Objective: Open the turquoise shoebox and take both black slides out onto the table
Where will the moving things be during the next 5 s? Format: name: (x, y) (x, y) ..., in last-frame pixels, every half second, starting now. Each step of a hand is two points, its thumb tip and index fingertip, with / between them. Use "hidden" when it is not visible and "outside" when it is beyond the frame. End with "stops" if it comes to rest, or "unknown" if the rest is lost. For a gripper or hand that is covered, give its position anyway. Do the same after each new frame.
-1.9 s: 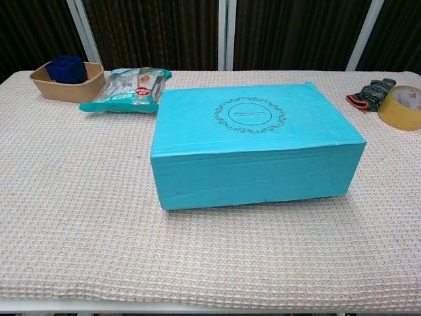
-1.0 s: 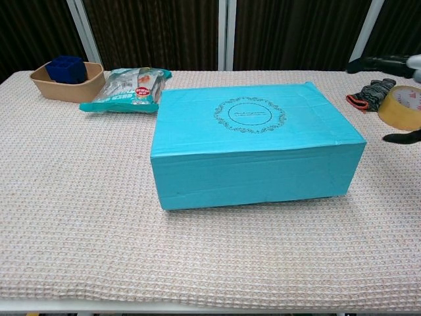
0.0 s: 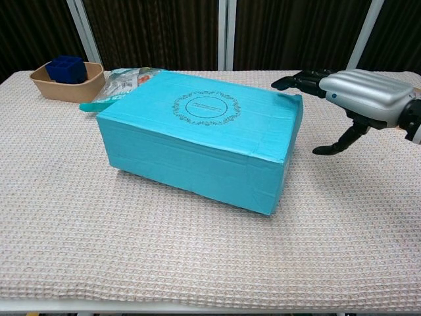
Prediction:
turquoise shoebox: (203, 138) (196, 137) (188, 126) (198, 111) (208, 114) (205, 123) (203, 126) (203, 126) (203, 126) (207, 130) (207, 130)
black slide sandal: hidden hidden hidden (196, 140) (195, 141) (193, 142) (193, 142) (193, 142) (188, 137) (199, 102) (331, 56)
black slide sandal: hidden hidden hidden (205, 121) (206, 122) (206, 123) (206, 123) (206, 123) (206, 123) (207, 130) (207, 130)
right robot hand: (313, 151)/(272, 86) (295, 136)/(258, 95) (287, 118)/(261, 86) (294, 73)/(288, 65) (312, 40)/(329, 26) (306, 60)/(311, 3) (252, 114)/(221, 43) (201, 145)/(161, 80) (179, 138)/(135, 82) (168, 76)/(153, 63) (293, 30)/(276, 13)

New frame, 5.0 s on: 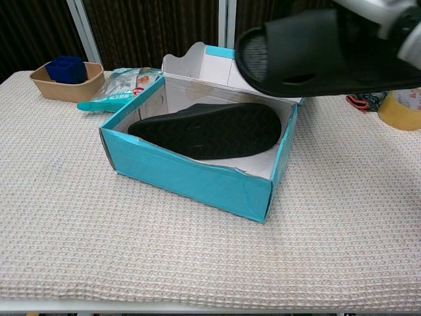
black slide sandal: (331, 56) (372, 128) (360, 137) stops
black slide sandal: (207, 130) (207, 130) (207, 130) (207, 130) (207, 130) (207, 130) (207, 130) (208, 126) (186, 88) (102, 23) (13, 74)
left robot hand: outside outside outside outside (50, 42)/(56, 0) (147, 92)/(162, 54) (180, 132)/(193, 94) (186, 139)/(194, 110) (158, 103)/(169, 73) (78, 45)/(86, 10) outside
right robot hand: (293, 30)/(276, 13) (378, 115)/(340, 60) (408, 125)/(364, 68) (410, 109)/(377, 40) outside outside outside outside outside outside (365, 105)/(310, 53)

